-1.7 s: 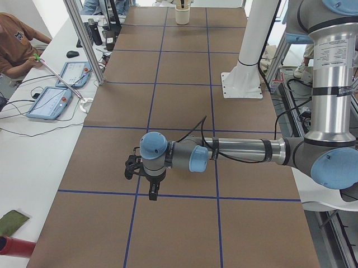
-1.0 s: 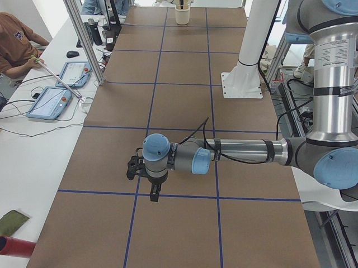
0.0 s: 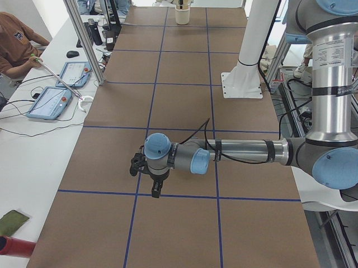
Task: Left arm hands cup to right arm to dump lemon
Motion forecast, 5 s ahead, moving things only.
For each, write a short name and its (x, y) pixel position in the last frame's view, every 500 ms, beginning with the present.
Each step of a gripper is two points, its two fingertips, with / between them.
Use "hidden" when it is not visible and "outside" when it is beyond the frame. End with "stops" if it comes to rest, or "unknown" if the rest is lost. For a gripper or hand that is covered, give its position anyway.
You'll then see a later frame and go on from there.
white mug: hidden hidden hidden (169, 156) (167, 148) (165, 140) (162, 128) (157, 106) (152, 85) (150, 74) (148, 63)
robot's left gripper: (158, 193)/(163, 174) (157, 176)/(161, 159) (161, 169)/(164, 153) (167, 166)/(170, 151) (169, 168)/(172, 154) (169, 154)/(169, 153) (161, 130)/(161, 130) (155, 109)/(154, 109) (156, 86)/(155, 85) (157, 73)/(157, 73) (152, 61)/(152, 61)
robot's right gripper: (183, 10)/(181, 6) (182, 10)/(181, 6) (182, 10)/(181, 6) (182, 10)/(181, 6) (182, 10)/(181, 7) (182, 10)/(181, 7) (181, 10)/(180, 7) (179, 12)/(176, 9) (172, 18)/(170, 14) (165, 34)/(164, 30) (165, 51)/(164, 46)

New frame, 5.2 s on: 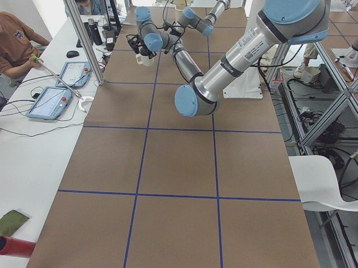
white mug: (147, 58) (149, 56) (152, 55) (156, 55) (160, 55) (163, 56) (165, 56) (166, 55) (167, 55) stops
robot's left gripper: (150, 57)/(150, 56) (151, 54)/(151, 54) (156, 55)/(155, 55) (159, 57)/(159, 56) (164, 57)/(164, 56) (166, 55)/(166, 55) (168, 56)/(168, 56) (170, 55)/(170, 55) (171, 54)/(171, 54) (173, 55)/(173, 55) (175, 55)/(175, 54)
robot's right gripper: (167, 57)/(165, 51) (171, 62)/(169, 56) stops

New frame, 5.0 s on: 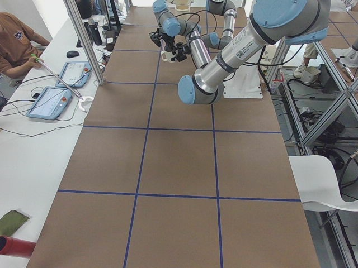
white mug: (170, 54) (170, 54) (171, 54) (170, 52) (170, 50) (167, 46) (168, 39) (174, 30) (180, 21) (180, 12) (181, 5)
robot's left gripper: (175, 55)/(175, 54) (176, 54)/(176, 54) (177, 54)/(176, 53) (176, 51)/(172, 47) (163, 46)/(155, 37) (153, 55)/(146, 45) (146, 64)/(140, 54) (144, 68)/(139, 58) (143, 71)/(137, 61) stops
robot's right gripper: (171, 60)/(170, 52) (171, 60)/(170, 52) (171, 60)/(170, 53) (172, 60)/(170, 53) (171, 59)/(170, 52) (168, 55)/(166, 49) (165, 46)/(165, 41) (172, 33)/(173, 30) (178, 24)/(179, 24) (177, 17)/(179, 18) (178, 9)/(181, 13)

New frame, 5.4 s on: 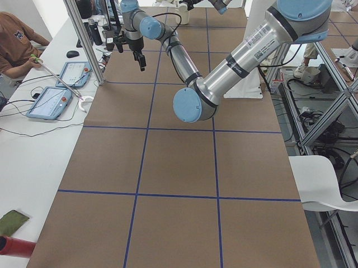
white mug: (183, 4) (182, 4) (182, 3) (180, 2) (180, 2) (180, 2) (180, 1) (178, 1) (175, 2) (170, 7) (163, 14)
robot's left gripper: (143, 71)/(138, 61) (143, 70)/(138, 60) (143, 69)/(137, 59) (143, 68)/(137, 58) (141, 66)/(136, 56) (141, 65)/(136, 55) (141, 63)/(135, 53) (140, 64)/(135, 54) (142, 66)/(137, 56) (142, 69)/(137, 59) (138, 64)/(134, 56)
robot's right gripper: (180, 5)/(183, 11) (179, 2)/(183, 11) outside/(183, 9) outside/(181, 8) outside/(181, 6) outside/(183, 5) outside/(184, 5) outside/(183, 7) outside/(175, 7) outside/(164, 10) (153, 18)/(157, 24)

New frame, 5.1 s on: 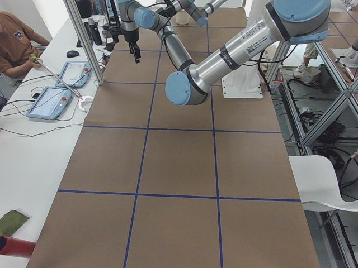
white mug: (162, 15) (162, 34) (162, 51) (162, 52) stops
robot's left gripper: (138, 63)/(133, 54) (138, 61)/(133, 52) (144, 59)/(139, 50) (153, 54)/(147, 45) (156, 53)/(151, 44) (159, 55)/(154, 47) (164, 56)/(161, 51) (167, 55)/(164, 50) (168, 55)/(166, 51) (168, 55)/(167, 53) (169, 53)/(168, 53)
robot's right gripper: (153, 23)/(157, 28) (158, 47)/(161, 47) (161, 56)/(163, 53) (162, 59)/(162, 54) (162, 62)/(162, 55) (163, 63)/(163, 57) (162, 62)/(163, 55) stops

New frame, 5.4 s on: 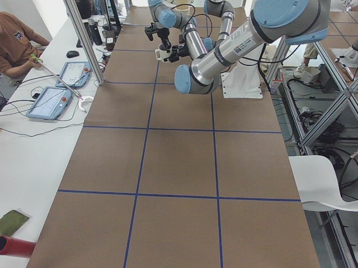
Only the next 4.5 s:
white mug: (164, 53) (161, 51) (158, 49) (151, 52) (140, 66) (141, 111) (149, 124) (157, 137) (162, 147) (163, 147)
robot's left gripper: (169, 53)/(169, 53) (169, 51)/(169, 51) (163, 47)/(163, 47) (148, 48)/(148, 47) (142, 73)/(142, 73) (140, 106)/(141, 105) (146, 136)/(146, 136) (157, 149)/(157, 149) (160, 150)/(161, 150) (161, 151)/(161, 150)
robot's right gripper: (164, 61)/(165, 53) (165, 61)/(166, 54) (167, 62)/(167, 55) (166, 61)/(166, 54) (162, 60)/(161, 52) (157, 53)/(154, 45) (156, 36)/(153, 30) (166, 26)/(163, 20) (170, 22)/(167, 18) (170, 21)/(168, 17)

